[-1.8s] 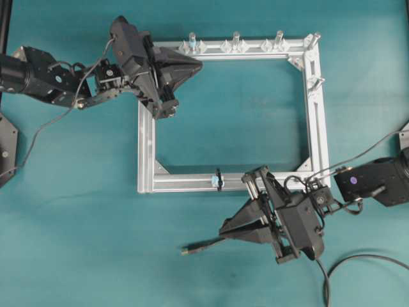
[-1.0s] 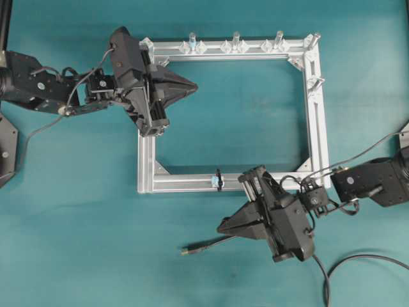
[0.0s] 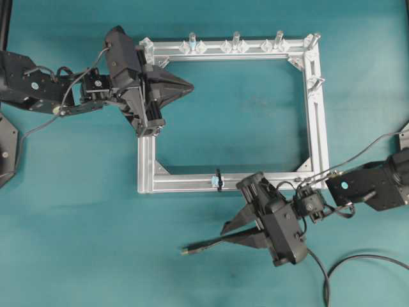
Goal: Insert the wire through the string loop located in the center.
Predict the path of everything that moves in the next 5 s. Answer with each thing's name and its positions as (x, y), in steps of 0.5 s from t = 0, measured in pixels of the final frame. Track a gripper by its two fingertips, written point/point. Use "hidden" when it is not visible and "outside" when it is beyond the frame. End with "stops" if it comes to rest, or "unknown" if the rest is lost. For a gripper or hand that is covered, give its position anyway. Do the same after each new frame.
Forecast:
black wire with USB plug: (305, 248) (305, 248) (305, 248) (305, 248) (306, 249) (307, 249) (307, 248) (310, 247) (314, 246) (323, 243) (334, 238)
robot's left gripper: (190, 86)/(192, 90) (189, 87)/(191, 91) (189, 91)/(190, 95) (190, 97)/(191, 101) (190, 99)/(191, 103) (190, 99)/(191, 102) (190, 99)/(191, 103) (190, 99)/(191, 103) (190, 99)/(191, 103) (190, 101)/(191, 104) (190, 103)/(191, 107)
robot's right gripper: (226, 248)/(220, 235) (223, 263)/(211, 239) (222, 268)/(206, 236) (220, 264)/(207, 232) (220, 261)/(209, 236) (216, 251)/(214, 246) (216, 250)/(214, 245) (219, 245)/(217, 240) (227, 241)/(225, 236) (235, 238)/(233, 233) (257, 218)/(256, 213)

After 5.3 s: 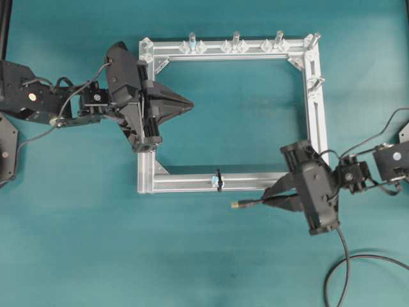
black wire with USB plug: (340, 234) (339, 229) (339, 227) (340, 225) (340, 225) (337, 225) (323, 225) (309, 225) (304, 225) stops
robot's left gripper: (190, 105)/(191, 109) (191, 106)/(191, 110) (191, 108)/(192, 111) (191, 110)/(192, 114) (191, 110)/(192, 114) (191, 112)/(192, 116) (191, 113)/(192, 117) (192, 113)/(192, 116) (191, 113)/(192, 117) (190, 133)/(190, 137) (190, 171)/(190, 175)
robot's right gripper: (264, 205)/(262, 200) (264, 190)/(263, 184) (266, 184)/(266, 179) (268, 183)/(268, 178) (268, 183)/(268, 178) (265, 182)/(265, 177) (244, 185)/(244, 180) (226, 179)/(226, 174) (221, 179)/(221, 175) stops

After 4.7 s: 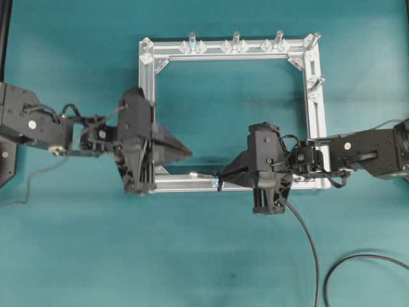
black wire with USB plug: (304, 225) (304, 225) (304, 225) (304, 225) (304, 225) (304, 225) (301, 225) (301, 224) (300, 224) (297, 224) (290, 224)
robot's left gripper: (189, 154)/(189, 158) (190, 173)/(190, 177) (191, 172)/(190, 182) (193, 157)/(191, 201) (207, 164)/(205, 205) (209, 168)/(208, 196) (204, 175)/(204, 185) (204, 175)/(203, 185) (203, 175)/(203, 185) (203, 176)/(203, 186) (200, 174)/(200, 184)
robot's right gripper: (220, 180)/(220, 175) (220, 180)/(220, 175) (220, 180)/(220, 175) (220, 180)/(220, 175) (220, 180)/(220, 175) (220, 180)/(220, 175) (218, 180)/(218, 175) (219, 180)/(219, 175) (221, 185)/(222, 170) (227, 196)/(228, 160) (229, 196)/(230, 160)

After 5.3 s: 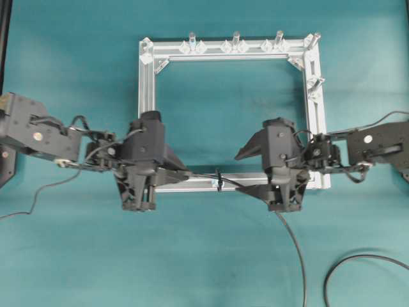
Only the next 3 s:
black wire with USB plug: (286, 224) (269, 223) (254, 222) (249, 221) (248, 221) (247, 222) (254, 223)
robot's left gripper: (185, 171)/(185, 181) (163, 169)/(163, 179) (142, 167)/(142, 177) (121, 164)/(121, 174) (122, 169)/(121, 179) (122, 173)/(121, 183) (120, 163)/(120, 193)
robot's right gripper: (235, 194)/(235, 158) (254, 191)/(254, 154) (261, 190)/(260, 153) stops

